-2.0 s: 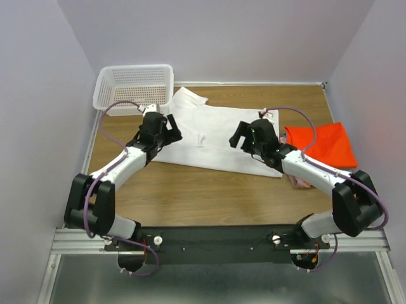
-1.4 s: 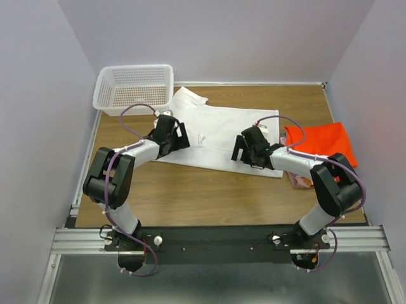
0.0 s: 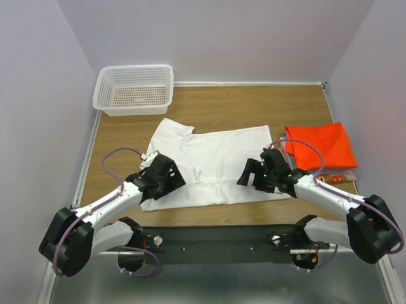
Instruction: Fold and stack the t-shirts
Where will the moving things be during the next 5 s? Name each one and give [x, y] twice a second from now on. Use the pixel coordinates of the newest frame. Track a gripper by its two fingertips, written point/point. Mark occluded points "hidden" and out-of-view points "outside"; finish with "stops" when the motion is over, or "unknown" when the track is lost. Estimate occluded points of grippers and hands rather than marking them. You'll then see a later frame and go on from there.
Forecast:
white t-shirt: [213, 168] [217, 176] [217, 179] [214, 177] [211, 176] stops
robot's left gripper: [167, 192]/[185, 183] [173, 207]/[190, 197] [172, 176]/[190, 166] [154, 163]/[172, 156] [149, 159]/[167, 153] [153, 132]/[171, 125] [150, 129]/[166, 123] [153, 126]/[163, 122] [154, 130]/[164, 126] [158, 129]/[161, 128] [160, 128]/[160, 128]
robot's right gripper: [238, 183]/[256, 188] [245, 190]/[263, 195] [245, 170]/[263, 175] [244, 164]/[264, 169] [243, 163]/[262, 168] [242, 160]/[261, 165] [243, 157]/[263, 162] [244, 156]/[264, 161] [245, 155]/[265, 160] [247, 151]/[267, 156] [249, 146]/[269, 151]

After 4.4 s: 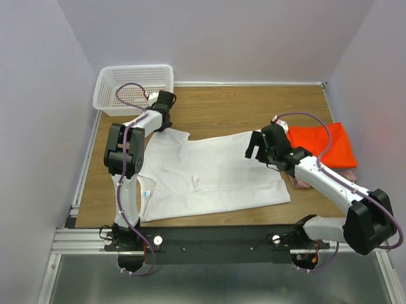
white t-shirt: [211, 175] [211, 175] [211, 175] [211, 175] [211, 175] [211, 169] [211, 163] [212, 168] [213, 173] stops
robot's left gripper: [156, 129]/[162, 127] [160, 128]/[160, 128] [159, 127]/[159, 127] [159, 125]/[159, 125] [159, 125]/[159, 125] [159, 117]/[159, 117] [156, 122]/[156, 122] [157, 137]/[157, 137] [154, 152]/[154, 152] [153, 149]/[153, 149] [149, 170]/[160, 163]
robot's right gripper: [247, 152]/[267, 157] [249, 149]/[269, 154] [254, 122]/[272, 129] [258, 127]/[271, 131] [261, 131]/[265, 132] [264, 127]/[264, 127] [266, 128]/[266, 128] [270, 138]/[270, 138] [273, 149]/[273, 149] [274, 147]/[274, 147] [270, 164]/[276, 166]

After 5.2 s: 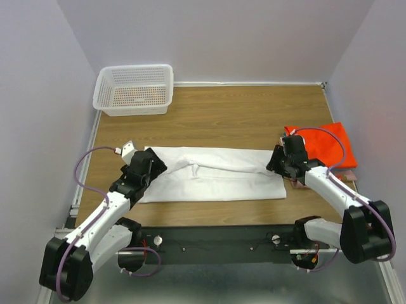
white t-shirt: [213, 174] [213, 174] [213, 174] [213, 174] [213, 174] [213, 174] [213, 174] [216, 171] [227, 167] [225, 165] [221, 159]
robot's left gripper: [146, 173]/[163, 162] [159, 154]/[176, 146] [181, 163]/[199, 161] [180, 180]/[199, 177] [168, 157]/[187, 152] [174, 180]/[193, 177] [176, 165]/[195, 161] [179, 157]/[197, 152] [209, 132]/[225, 129] [226, 123]/[242, 122] [229, 115]/[245, 116]
robot's right gripper: [267, 166]/[278, 170] [252, 153]/[270, 159] [252, 155]/[269, 160] [253, 158]/[270, 163] [251, 160]/[268, 164] [251, 160]/[268, 165] [249, 158]/[266, 162] [245, 161]/[261, 166] [235, 187]/[251, 189] [220, 196]/[235, 195] [213, 191]/[227, 189]

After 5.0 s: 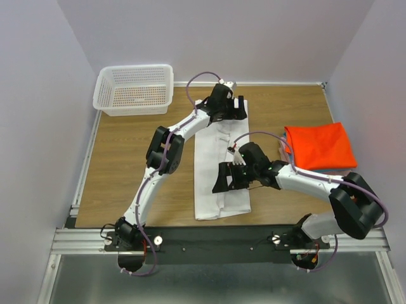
white t-shirt: [221, 159] [221, 159] [221, 159] [222, 157] [222, 150] [222, 149] [222, 149] [222, 149] [221, 152] [220, 151] [220, 142]
robot's left gripper: [229, 115]/[245, 116] [214, 86]/[233, 89] [175, 146]/[194, 144] [172, 167]/[190, 164] [176, 172]/[194, 170] [190, 196]/[205, 196] [199, 206]/[211, 205] [208, 204]/[208, 204] [202, 211]/[202, 211] [204, 203]/[204, 203] [206, 172]/[206, 172]
robot's right gripper: [213, 191]/[227, 189] [214, 173]/[231, 170] [211, 155]/[230, 154] [216, 143]/[235, 142] [214, 131]/[232, 131] [232, 139]/[251, 142] [243, 182]/[260, 186] [246, 194]/[256, 197] [250, 203]/[250, 203] [247, 194]/[247, 194] [246, 165]/[246, 165]

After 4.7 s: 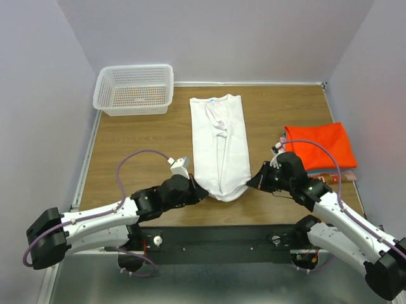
white t-shirt: [220, 148] [220, 138] [219, 133] stops
robot's left gripper: [208, 191]/[208, 191] [201, 161]/[201, 161] [197, 142]/[197, 142] [199, 135]/[199, 135] [197, 133]/[197, 133] [188, 132]/[206, 129] [186, 151]/[204, 149] [188, 165]/[202, 163] [197, 167]/[200, 167] stops
robot's right gripper: [247, 183]/[247, 183] [244, 155]/[244, 155] [240, 140]/[240, 140] [241, 135]/[241, 135] [240, 133]/[240, 133] [231, 128]/[249, 134] [236, 144]/[253, 149] [240, 158]/[257, 164] [240, 161]/[254, 167] [245, 163]/[249, 165] [246, 161]/[251, 164]

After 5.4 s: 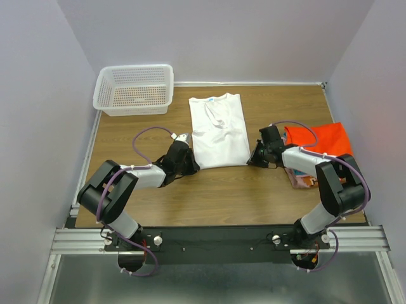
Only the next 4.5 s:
white t-shirt: [219, 132] [220, 152] [218, 162] [218, 156] [219, 153] [219, 149] [218, 146] stops
robot's left gripper: [199, 167]/[199, 167] [201, 192]/[201, 192] [200, 196]/[200, 196] [202, 173]/[202, 173] [193, 152]/[193, 152] [188, 139]/[188, 139] [188, 131]/[188, 131] [187, 130]/[187, 130] [179, 125]/[197, 121] [199, 146]/[216, 145]
robot's right gripper: [248, 162]/[248, 162] [252, 185]/[252, 185] [254, 187]/[254, 187] [257, 159]/[257, 159] [251, 141]/[251, 141] [243, 127]/[243, 127] [240, 121]/[240, 121] [235, 122]/[235, 122] [225, 116]/[241, 122] [220, 147]/[233, 152]

